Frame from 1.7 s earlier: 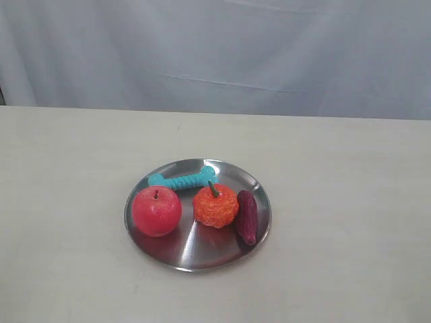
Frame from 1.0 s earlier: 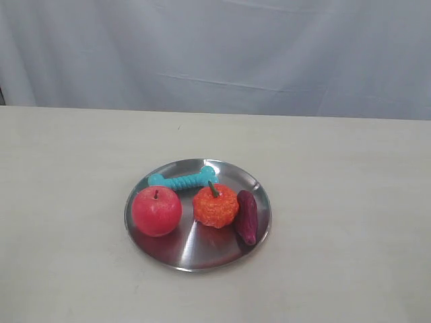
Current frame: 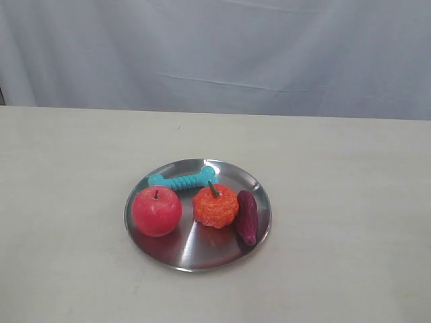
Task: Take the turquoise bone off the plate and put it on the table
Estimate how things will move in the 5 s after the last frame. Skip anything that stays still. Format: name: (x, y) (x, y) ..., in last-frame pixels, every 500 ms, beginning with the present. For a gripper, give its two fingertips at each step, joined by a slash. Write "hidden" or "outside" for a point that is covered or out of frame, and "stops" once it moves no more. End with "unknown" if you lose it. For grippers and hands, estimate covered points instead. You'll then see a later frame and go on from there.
turquoise toy bone: (184, 181) (184, 181) (184, 181) (184, 181) (184, 181) (184, 181) (184, 181) (184, 181) (184, 181) (184, 179) (179, 151)
red apple: (156, 211) (156, 211) (156, 211) (156, 211) (156, 211) (156, 211) (156, 211) (156, 211) (156, 211) (150, 205) (148, 204)
purple sweet potato: (247, 217) (247, 217) (247, 217) (247, 217) (247, 217) (247, 217) (247, 217) (247, 217) (247, 217) (241, 222) (239, 223)
robot's right gripper: outside (413, 188)/(413, 188) (255, 83)/(255, 83) (189, 142)/(189, 142) (178, 173)/(179, 168) (183, 194)/(186, 168) (180, 199)/(183, 174) (187, 192)/(191, 170) (187, 192)/(191, 170) (188, 187)/(191, 174) (185, 162)/(188, 149)

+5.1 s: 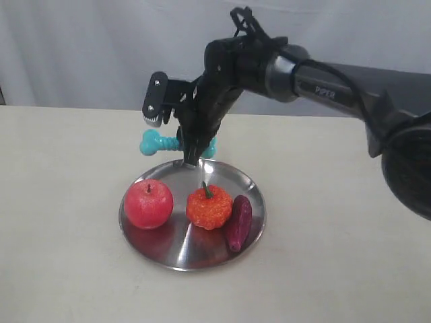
turquoise toy bone: (178, 145) (220, 93) (305, 131) (319, 174) (298, 196) (292, 202) (290, 204) stops
robot's right gripper: (183, 150)/(187, 137) (218, 97)/(231, 87) (320, 97)/(340, 93) (314, 183)/(332, 181) (294, 197)/(310, 196) (289, 205)/(304, 204) (287, 206)/(305, 205) (279, 169)/(314, 169) (356, 114)/(408, 112) outside outside

